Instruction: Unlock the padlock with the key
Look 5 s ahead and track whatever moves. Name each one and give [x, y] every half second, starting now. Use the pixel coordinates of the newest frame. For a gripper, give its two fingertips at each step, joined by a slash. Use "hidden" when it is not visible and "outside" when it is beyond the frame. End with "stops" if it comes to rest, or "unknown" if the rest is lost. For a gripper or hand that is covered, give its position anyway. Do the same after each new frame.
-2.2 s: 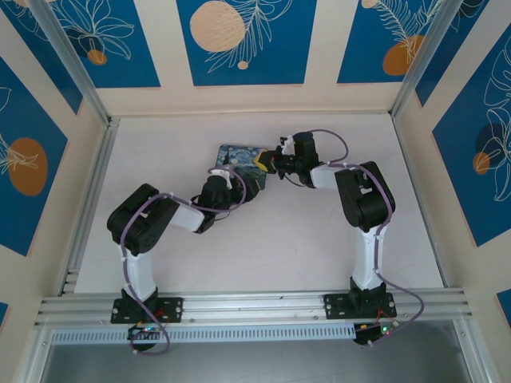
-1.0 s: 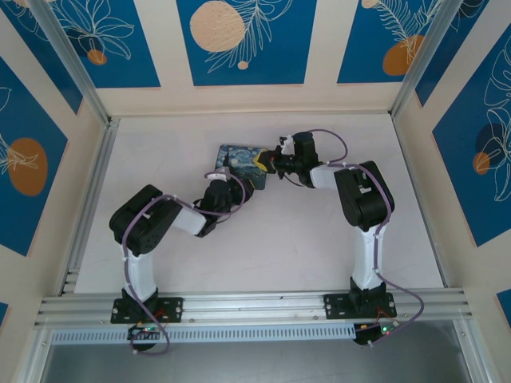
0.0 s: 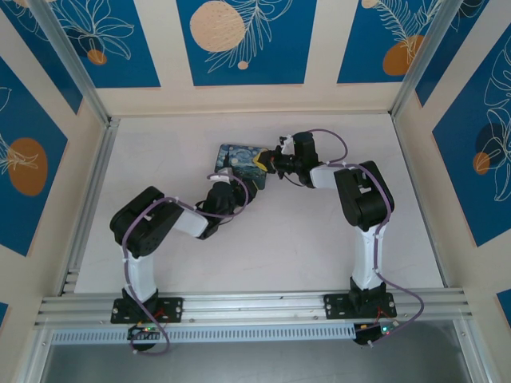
blue painted tin box: [240, 165] [240, 165] [240, 165] [240, 165] [240, 165] [242, 166] [244, 173] [244, 177] stops
robot's left gripper: [243, 189]/[254, 184] [242, 188]/[253, 184] [240, 189]/[249, 185] [241, 188]/[247, 185] [244, 186]/[246, 185] [246, 187]/[248, 186] [244, 189]/[246, 188] [242, 195]/[243, 194] [244, 192]/[245, 191] stops
robot's right gripper: [254, 160]/[254, 161] [254, 160]/[254, 161] [254, 160]/[254, 161] [254, 160]/[254, 161] [254, 160]/[254, 161] [254, 160]/[254, 160] [260, 161]/[260, 162] [267, 190]/[267, 190] [262, 208]/[262, 208] [262, 202]/[262, 202] [260, 195]/[260, 196]

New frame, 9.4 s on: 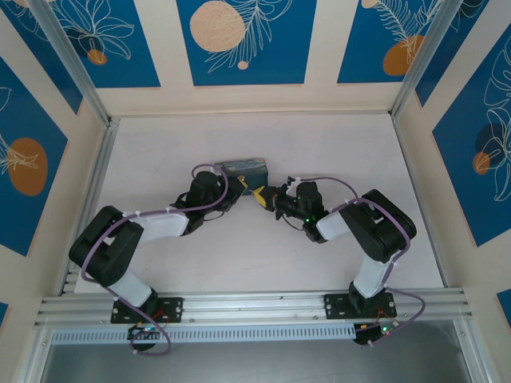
blue painted tin box: [243, 177] [241, 176] [240, 175] [240, 175] [240, 176] [240, 176] [240, 176] [240, 176] [239, 176] [237, 174] [234, 172]

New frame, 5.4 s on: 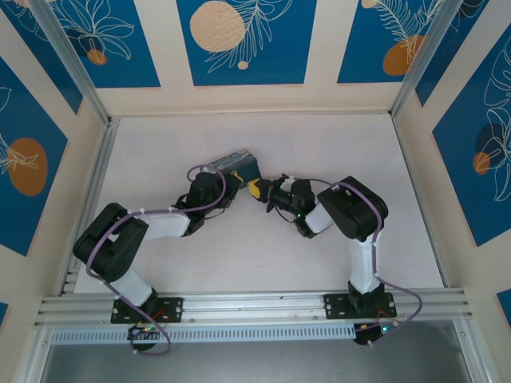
blue painted tin box: [233, 172] [228, 169] [226, 169] [235, 175] [241, 180] [240, 182] [241, 182] [240, 180] stops
small padlock: [238, 178] [236, 176] [236, 176] [241, 183] [244, 189] [243, 191] [243, 191] [243, 191] stops
small silver key: [247, 184] [244, 180] [244, 179] [248, 188] [252, 195] [254, 199] [255, 199] [253, 199] [252, 197] stops
robot's left gripper: [242, 182]/[242, 181] [241, 181]/[241, 180] [240, 180]/[241, 178] [247, 188]/[247, 187] [244, 194]/[245, 193] [244, 194]/[245, 194] [246, 196]/[246, 195] [245, 195]/[246, 195] [246, 195]/[246, 194] stops
robot's right gripper: [249, 183]/[249, 183] [246, 178]/[246, 178] [243, 175]/[243, 175] [248, 182]/[248, 188] [254, 195]/[255, 205] [259, 193]/[261, 200] [258, 192]/[260, 199] [256, 192]/[257, 198] [253, 194]/[254, 197] [254, 195]/[254, 195] [252, 191]/[252, 191]

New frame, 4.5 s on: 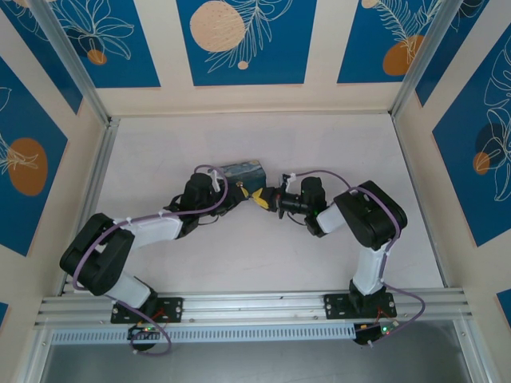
robot's right gripper: [254, 195]/[254, 195] [252, 191]/[252, 191] [251, 192]/[251, 192] [250, 190]/[250, 190] [254, 189]/[254, 198] [265, 193]/[270, 200] [260, 209]/[270, 206] [261, 205]/[270, 202] [257, 202]/[264, 198] stops

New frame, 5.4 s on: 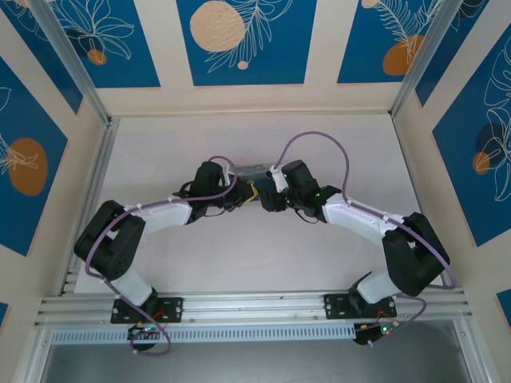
robot's right gripper: [263, 199]/[273, 194] [258, 201]/[266, 194] [259, 200]/[264, 196] [260, 198]/[262, 196] [261, 197]/[263, 196] [264, 183]/[270, 181] [265, 190]/[271, 188] [261, 199]/[268, 196] stops

